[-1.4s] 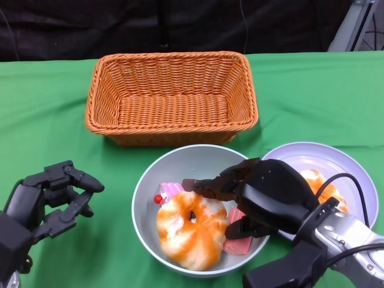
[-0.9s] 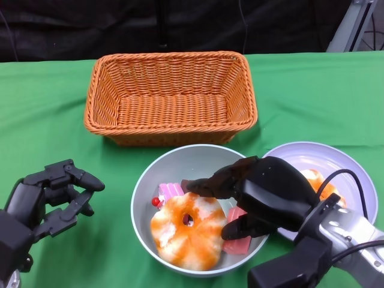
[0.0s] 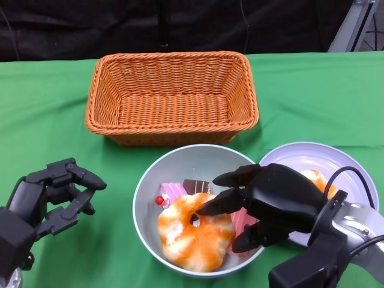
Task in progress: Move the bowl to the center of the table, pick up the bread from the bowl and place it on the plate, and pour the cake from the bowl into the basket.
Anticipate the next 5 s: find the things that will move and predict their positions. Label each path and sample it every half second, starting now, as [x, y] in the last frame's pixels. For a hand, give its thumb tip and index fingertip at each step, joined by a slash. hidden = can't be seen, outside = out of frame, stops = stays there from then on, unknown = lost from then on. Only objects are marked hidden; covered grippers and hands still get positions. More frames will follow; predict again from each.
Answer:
ring-shaped bread: [196, 232] [194, 233] [193, 235] [192, 235] [191, 235] [190, 227] [189, 214] [189, 201] [208, 189] [241, 175] [276, 162]
pale blue bowl: [203, 211] [203, 211] [202, 212] [202, 212] [203, 212] [203, 210] [202, 207] [202, 203] stops
pink cake with cherry: [173, 201] [172, 202] [170, 203] [169, 204] [169, 204] [170, 201] [173, 196] [176, 192] stops
chocolate cake slice: [197, 197] [195, 198] [194, 198] [193, 199] [192, 199] hidden hidden hidden hidden hidden [201, 190]
salmon cake slice: [242, 231] [241, 231] [240, 231] [239, 231] [237, 230] [237, 229] stops
right robot hand: [233, 248]/[196, 212] [230, 248]/[193, 213] [227, 247]/[189, 215] [224, 245]/[187, 217] [221, 242]/[187, 220] [221, 234]/[188, 214] [221, 221]/[190, 202] [222, 208]/[192, 190] [241, 198]/[212, 182] [272, 183]/[245, 171] [308, 170]/[282, 159]

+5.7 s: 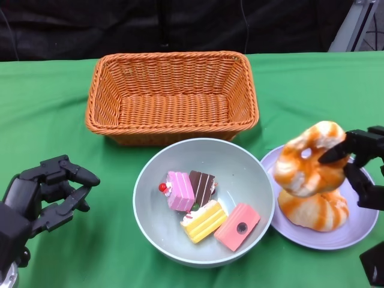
ring-shaped bread: [312, 159] [333, 164] [333, 172] [324, 181] [320, 181] [317, 181] [322, 182] stops
lavender plate: [319, 194] [319, 194] [319, 194] [315, 203] stops
croissant: [313, 202] [313, 202] [313, 202] [307, 211] stops
left robot hand: [89, 187]/[99, 182] [89, 187]/[99, 182] [88, 187]/[98, 182] [87, 187]/[97, 182] [85, 188]/[96, 183] [85, 188]/[95, 183] [85, 188]/[95, 183] [87, 190]/[98, 180] [100, 205]/[114, 169] [118, 248]/[152, 184] [140, 241]/[177, 199]
right robot hand: [345, 167]/[319, 160] [364, 174]/[339, 164] [361, 182]/[337, 171] [352, 185]/[326, 171] [349, 178]/[324, 159] [358, 181]/[336, 129] [347, 164]/[349, 100] [340, 163]/[345, 107] [321, 171]/[336, 133] [316, 200]/[328, 165] [314, 204]/[327, 170]

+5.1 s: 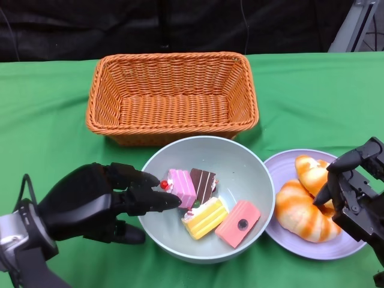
pale blue bowl: [205, 200] [205, 197] [202, 188] [200, 183] [203, 179] [206, 175] [226, 99] [240, 57] [244, 37] [236, 33] [221, 27]
pink cake with cherry: [180, 188] [181, 187] [176, 186] [176, 184] [177, 181] [179, 178] hidden hidden hidden hidden [185, 116]
chocolate cake slice: [203, 187] [203, 184] [196, 179] [196, 176] [195, 173] [194, 170] hidden hidden hidden hidden [187, 100]
yellow cake slice: [205, 218] [206, 216] [208, 207] [209, 202] [212, 195] [215, 188] hidden hidden hidden hidden [206, 94]
salmon cake slice: [238, 224] [239, 220] [240, 201] [241, 192] [245, 185] [250, 178] hidden hidden hidden hidden hidden
left robot hand: [145, 238]/[181, 202] [148, 234]/[179, 211] [157, 239]/[185, 223] [161, 238]/[185, 226] [160, 224]/[179, 204] [159, 209]/[172, 182] [183, 136]/[187, 98] [211, 85]/[211, 46] [229, 48]/[219, 14] [215, 20]/[201, 3] [184, 11]/[186, 23]
right robot hand: [314, 203]/[327, 169] [314, 203]/[327, 169] [314, 202]/[326, 168] [311, 200]/[322, 167] [309, 201]/[319, 168] [307, 202]/[316, 169] [304, 209]/[309, 176] [304, 215]/[305, 182] [305, 217]/[304, 185] [304, 220]/[303, 187] [305, 222]/[303, 188]

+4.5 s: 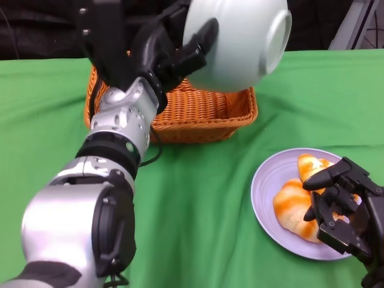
pale blue bowl: [236, 33] [221, 27] [221, 16] [225, 5] [206, 62] [187, 120] [167, 178] [162, 186] [158, 187] [161, 187] [162, 187]
left robot hand: [215, 20]/[201, 3] [184, 11]/[186, 23] [194, 5]/[191, 15] [215, 0]/[201, 0] [186, 77]/[181, 71] [158, 155]/[161, 142] [130, 232]/[142, 213] [118, 241]/[140, 229] [115, 250]/[155, 207] [125, 231]/[167, 172] [100, 206]/[144, 157]
right robot hand: [304, 220]/[303, 187] [305, 222]/[303, 188] [305, 222]/[303, 188] [304, 221]/[302, 188] [302, 221]/[302, 188] [301, 220]/[302, 188] [299, 220]/[301, 188] [302, 221]/[306, 190] [302, 221]/[307, 190] [299, 222]/[303, 192] [295, 227]/[299, 197]

